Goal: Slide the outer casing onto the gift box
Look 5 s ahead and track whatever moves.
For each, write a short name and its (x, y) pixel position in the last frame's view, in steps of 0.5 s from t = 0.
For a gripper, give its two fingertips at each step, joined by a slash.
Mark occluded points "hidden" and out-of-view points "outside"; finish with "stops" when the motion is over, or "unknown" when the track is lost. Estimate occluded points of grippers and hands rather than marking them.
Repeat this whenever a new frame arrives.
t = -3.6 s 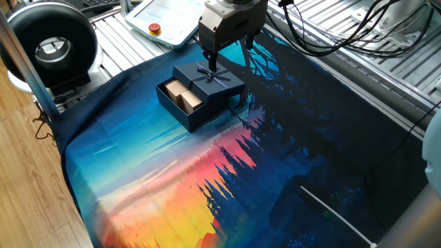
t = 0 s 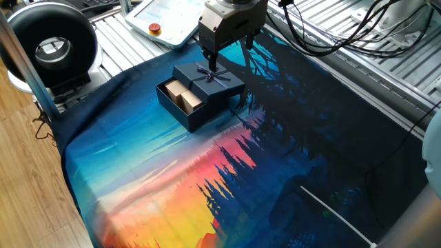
gripper: (213, 68)/(248, 49) (227, 58)/(229, 57) (225, 55)/(228, 55) (230, 51)/(233, 50) (234, 54)/(237, 53) (238, 51)/(241, 50) (239, 49)/(242, 48) (239, 52)/(242, 51) (238, 52)/(240, 51) (235, 55)/(238, 54) (243, 53)/(246, 52)

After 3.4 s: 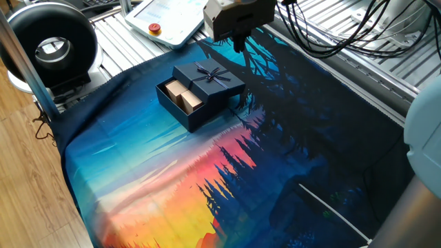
gripper: (238, 51)/(241, 50) (239, 52)/(241, 51) (234, 52)/(237, 52) (239, 55)/(242, 54) (249, 47)/(251, 46) (252, 36)/(254, 34) (251, 25)/(253, 23) (243, 20)/(245, 19) (242, 20)/(244, 19) (239, 21)/(241, 20) (242, 20)/(245, 19)

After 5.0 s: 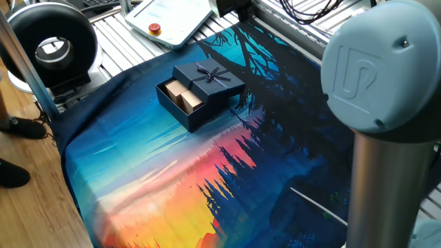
gripper: (243, 21)/(245, 19) (243, 27)/(245, 25) (238, 36)/(240, 35) (232, 45)/(234, 44) (229, 50)/(231, 49) (225, 55)/(227, 55) (223, 58)/(225, 58) (222, 62)/(224, 61) (222, 64)/(224, 63) (220, 66)/(222, 65) (219, 67)/(221, 66)

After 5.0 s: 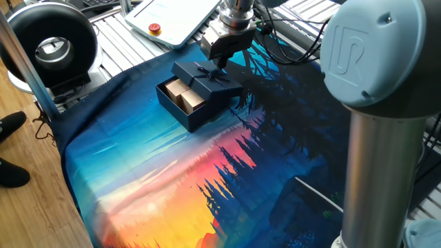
gripper: (219, 67)/(221, 66) (221, 65)/(223, 65) (224, 64)/(226, 63) (224, 67)/(225, 66) (223, 70)/(225, 69) (219, 72)/(221, 72) (216, 73)/(218, 72) (220, 69)/(222, 68) (225, 65)/(227, 64) (226, 63)/(228, 62) (231, 63)/(233, 62)

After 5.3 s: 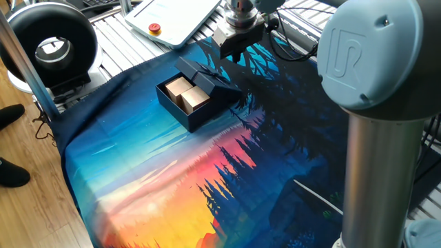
gripper: (236, 60)/(237, 59) (236, 62)/(238, 62) (232, 67)/(234, 67) (227, 73)/(229, 73) (225, 76)/(227, 75) (223, 77)/(225, 76) (220, 78)/(222, 77) (219, 79)/(221, 78) (217, 78)/(219, 78) (213, 78)/(215, 77) (211, 75)/(213, 75)

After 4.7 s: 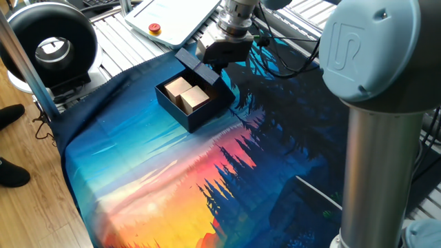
navy gift box lid with bow: (205, 77) (204, 77) (203, 77) (201, 80) (201, 82) (196, 84) (193, 86) (192, 87) (194, 85) (197, 84) (201, 85)
gripper: (213, 77)/(215, 77) (208, 75)/(211, 75) (204, 73)/(206, 73) (200, 72)/(202, 72) (194, 72)/(196, 72) (186, 74)/(188, 74) (179, 76)/(181, 76) (172, 78)/(175, 78) (186, 76)/(189, 76) (182, 77)/(184, 77) (186, 75)/(189, 75)

